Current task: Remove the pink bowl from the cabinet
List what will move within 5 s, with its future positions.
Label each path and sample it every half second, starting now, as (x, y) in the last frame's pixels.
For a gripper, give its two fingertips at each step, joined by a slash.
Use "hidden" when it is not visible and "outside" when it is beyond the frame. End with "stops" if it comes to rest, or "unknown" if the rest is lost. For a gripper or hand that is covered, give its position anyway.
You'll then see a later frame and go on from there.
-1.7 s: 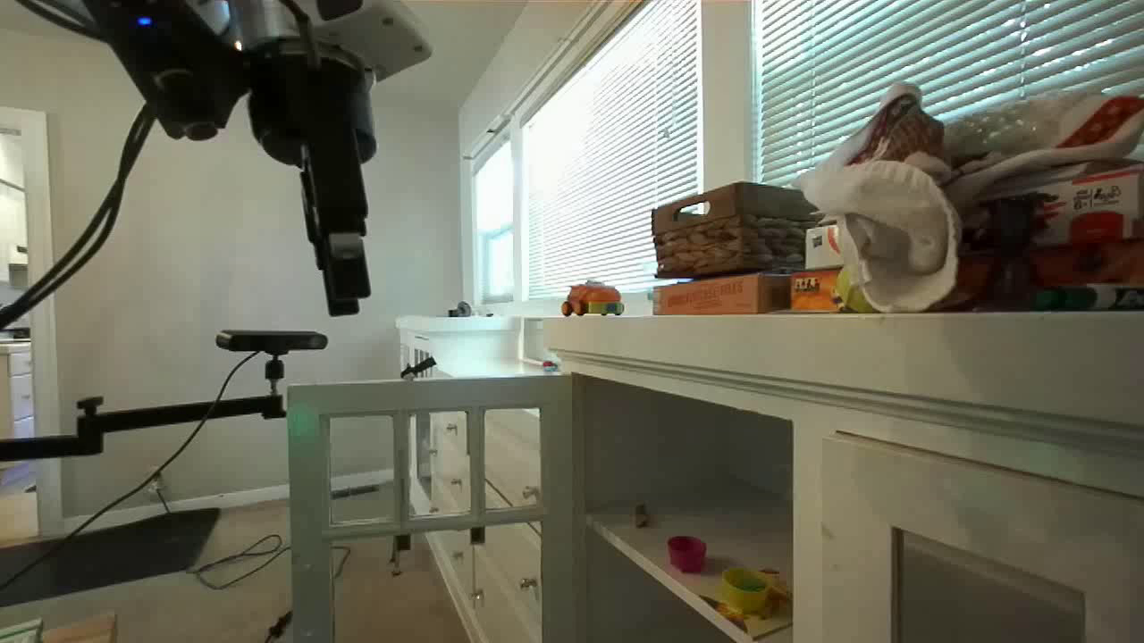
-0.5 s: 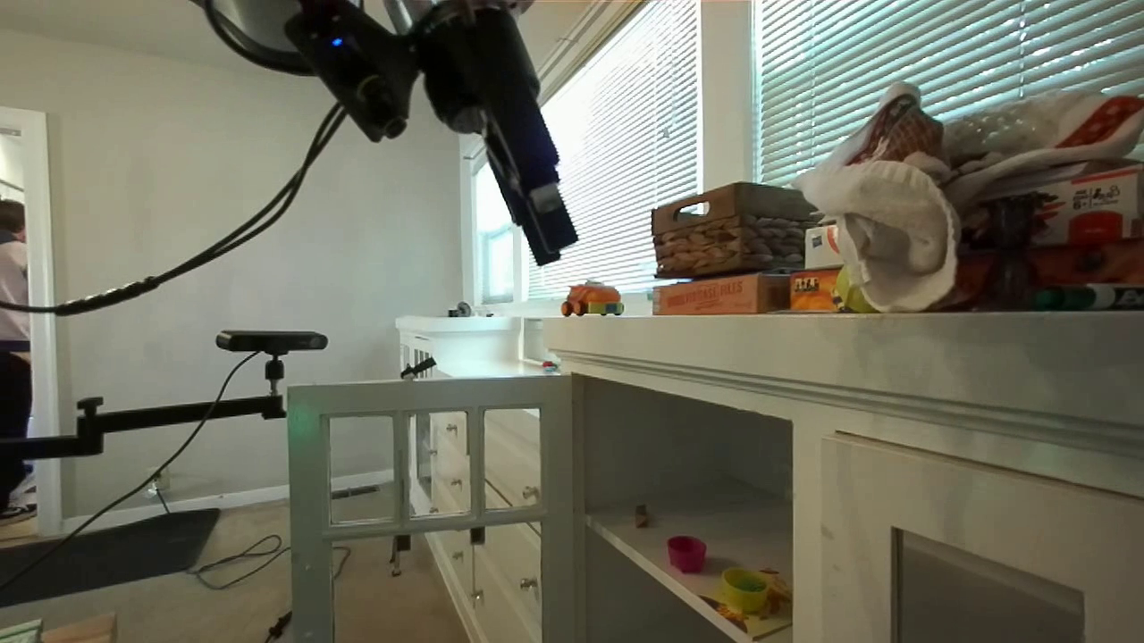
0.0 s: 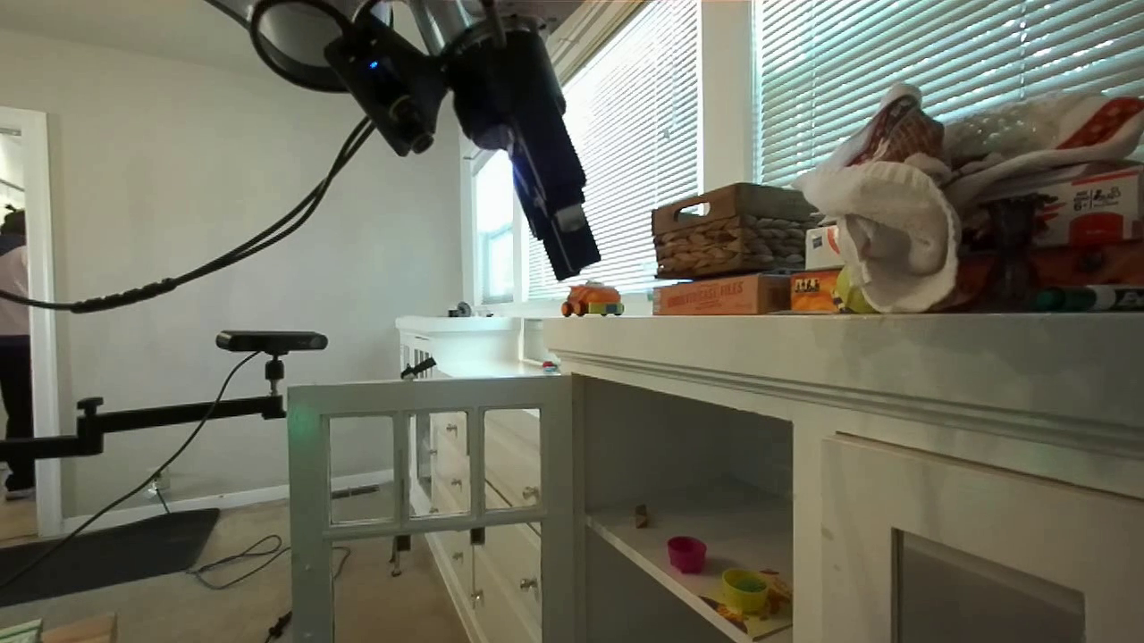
gripper: (591, 262)/(574, 275) (625, 366)/(596, 354) (631, 459)/(595, 429) (630, 472)/(594, 439) (627, 490)/(593, 456) (648, 468)/(615, 438) (667, 513)/(631, 479) (660, 533)/(622, 496) (664, 561)/(625, 519) (662, 557)/(625, 514) (673, 539)/(632, 500)

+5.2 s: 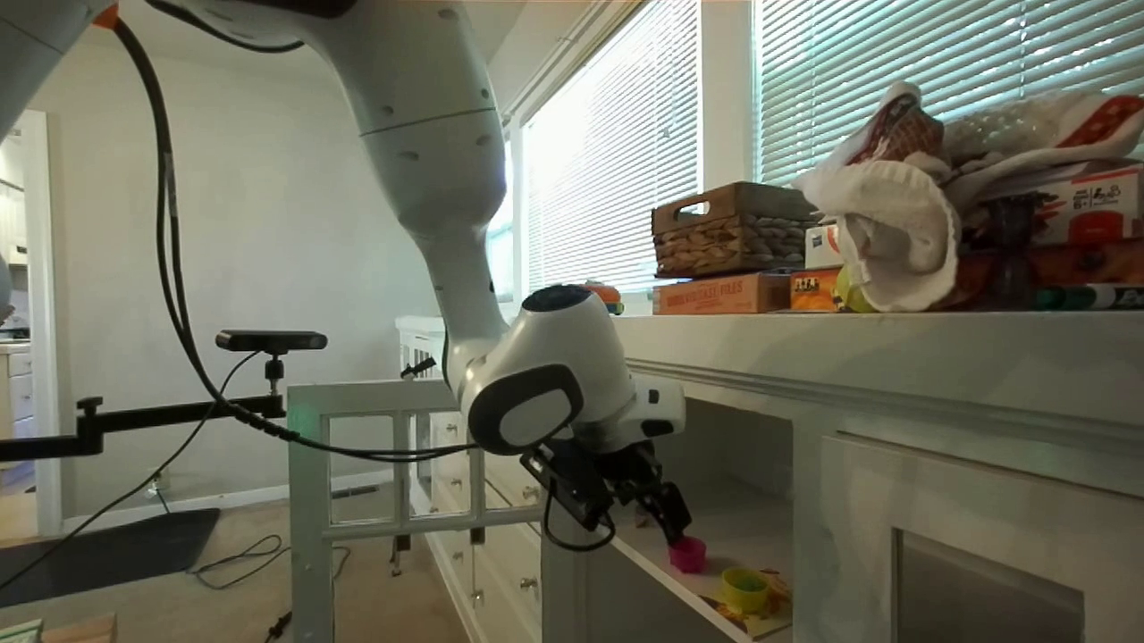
pink bowl: (686, 554) (686, 554) (686, 554) (686, 554) (686, 554) (686, 554) (688, 554) (688, 552) (652, 551) (597, 517) (556, 466)
gripper: (672, 538)/(628, 502) (679, 541)/(630, 513) (692, 535)/(642, 511) (687, 547)/(639, 523) (690, 555)/(641, 532) (706, 555)/(657, 534) (700, 555)/(668, 542) (701, 553)/(670, 540) (671, 550)/(641, 538) (608, 529)/(578, 517) (562, 460)/(531, 450)

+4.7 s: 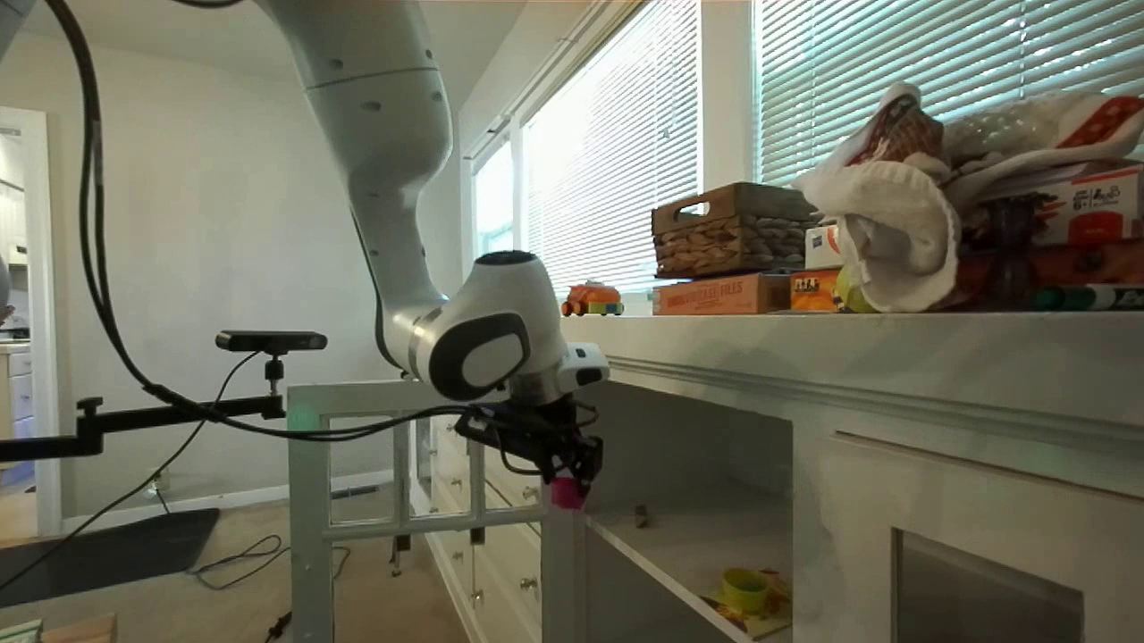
pink bowl: (567, 491) (547, 444) (540, 400) (553, 360) (567, 320) (597, 279) (645, 258) (687, 264) (719, 282) (747, 297) (745, 298)
gripper: (583, 493)/(552, 482) (553, 440)/(522, 430) (557, 396)/(523, 387) (579, 353)/(542, 351) (578, 324)/(540, 323) (618, 267)/(580, 268) (667, 244)/(628, 246) (708, 255)/(671, 256) (735, 277)/(700, 275) (768, 282)/(725, 282) (774, 274)/(720, 277)

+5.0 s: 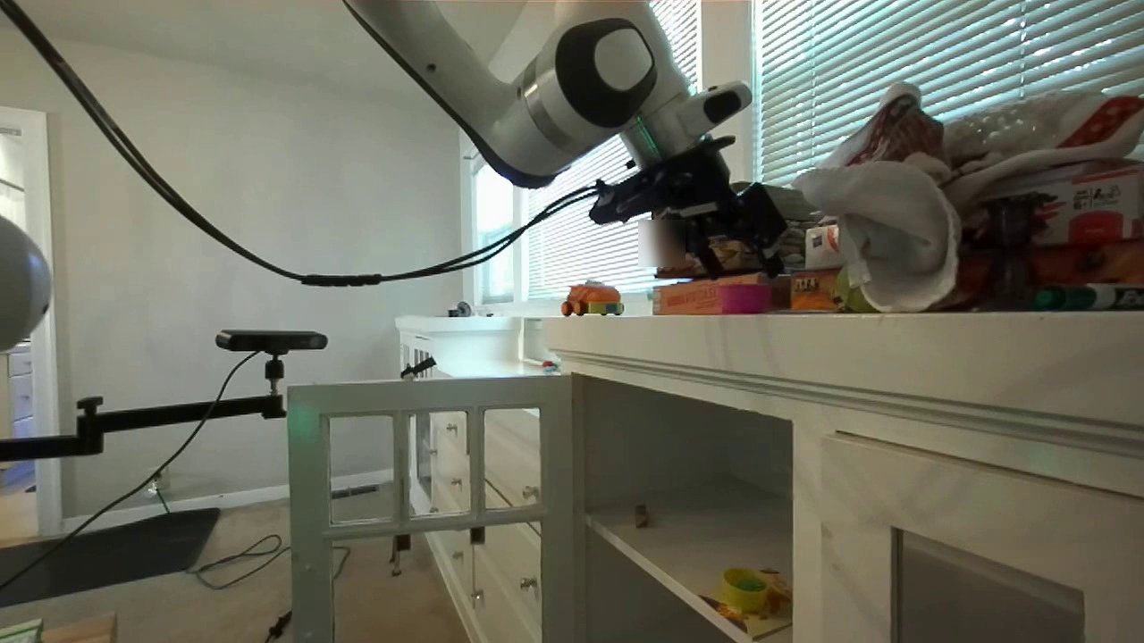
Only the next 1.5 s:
gripper: (774, 274)/(720, 277) (722, 252)/(674, 252) (677, 258)/(631, 254) (673, 234)/(620, 236)

